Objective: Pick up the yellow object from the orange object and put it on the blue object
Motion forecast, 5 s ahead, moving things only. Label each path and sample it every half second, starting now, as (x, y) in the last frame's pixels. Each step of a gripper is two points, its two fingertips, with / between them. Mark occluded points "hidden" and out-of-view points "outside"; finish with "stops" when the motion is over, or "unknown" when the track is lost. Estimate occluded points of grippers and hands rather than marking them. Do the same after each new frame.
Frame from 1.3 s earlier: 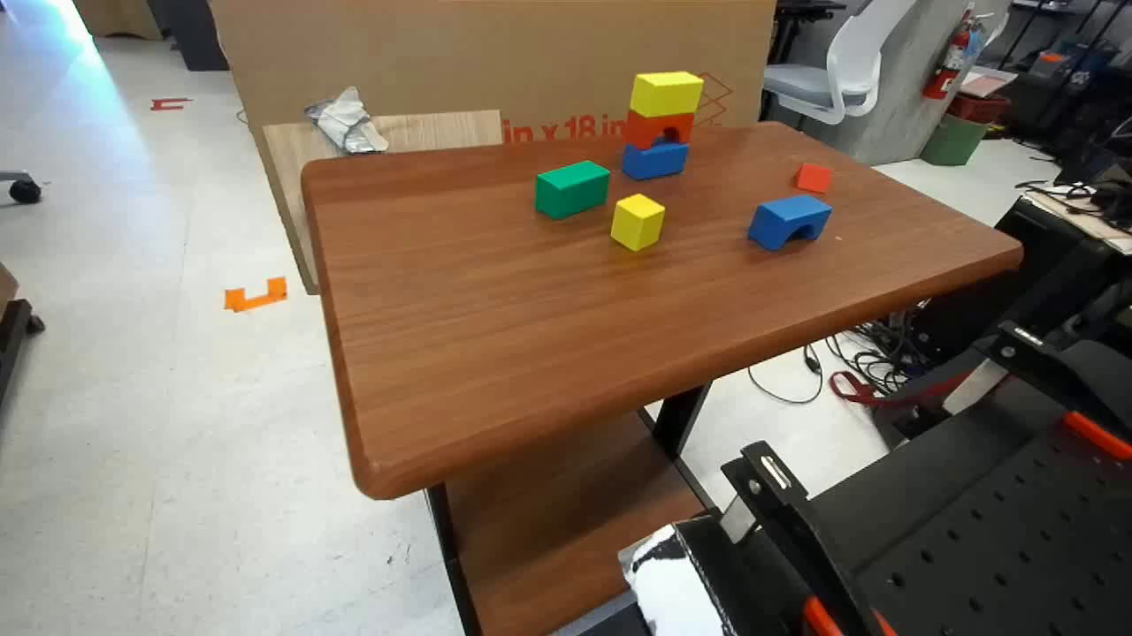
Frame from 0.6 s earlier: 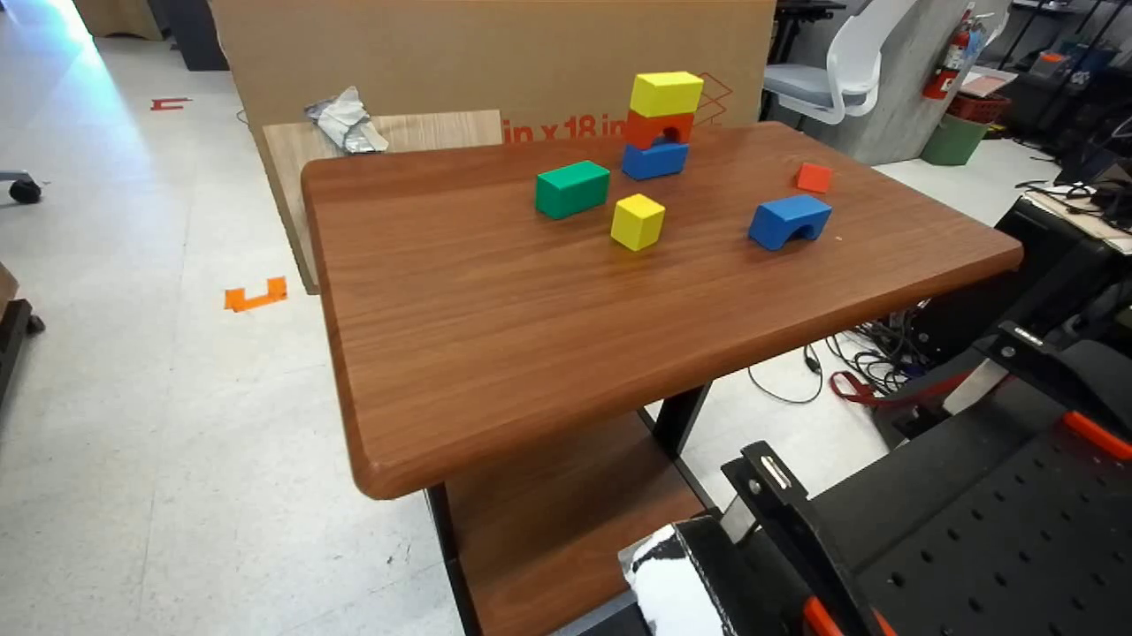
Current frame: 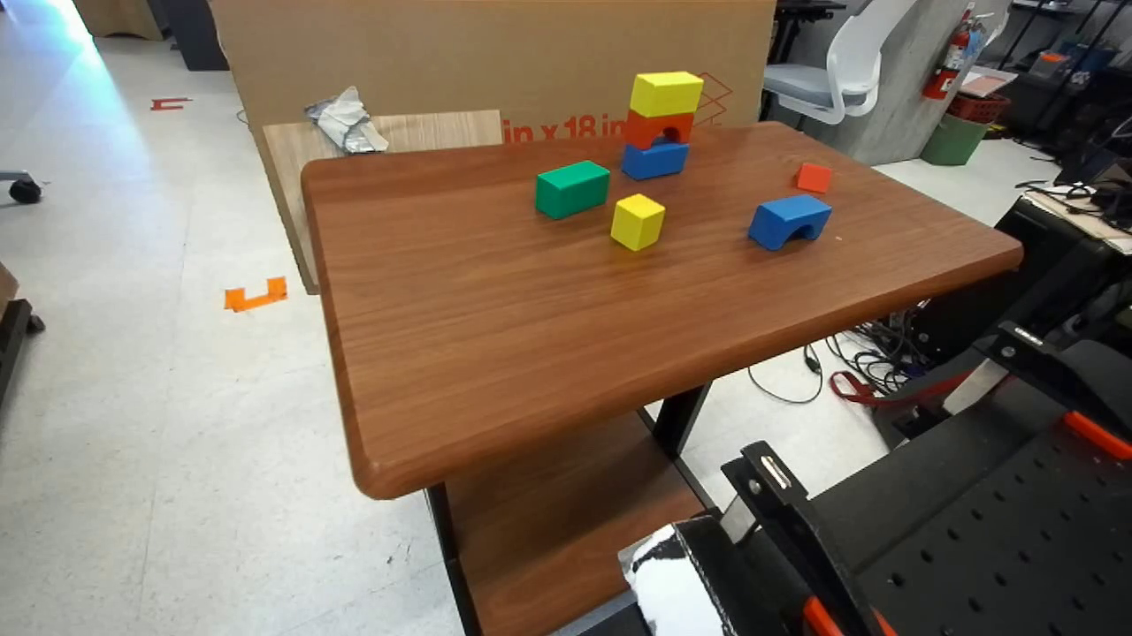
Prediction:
gripper: outside outside outside outside outside (780, 2)/(690, 5) (752, 28)/(669, 34) (719, 48)/(640, 56) (711, 73)/(636, 83) (707, 95)/(648, 106) (708, 88)/(660, 97)

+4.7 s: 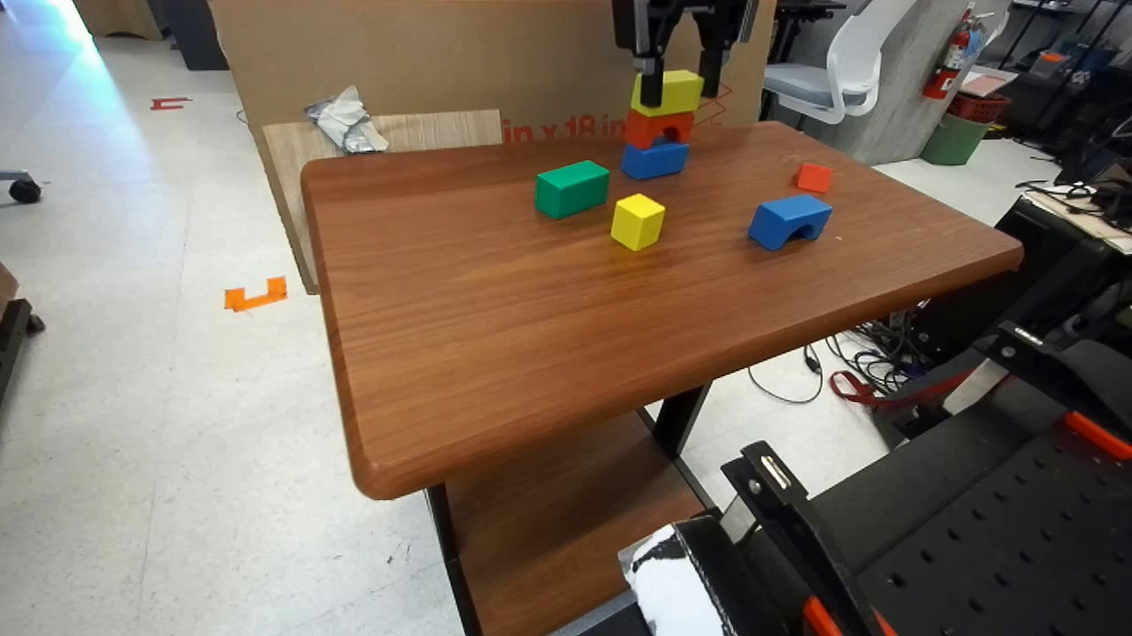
yellow rectangular block: (667, 94) (677, 75) (722, 64) (763, 120) (795, 156) (809, 174) (811, 177) (815, 183) (817, 191) stops
gripper: (704, 97)/(655, 106) (714, 76)/(667, 85) (763, 70)/(713, 78) (806, 129)/(752, 139) (841, 163)/(787, 176) (853, 179)/(796, 191) (854, 180)/(796, 193) (859, 187)/(800, 199) (872, 181)/(790, 198) (871, 160)/(784, 177) (887, 27)/(787, 27)

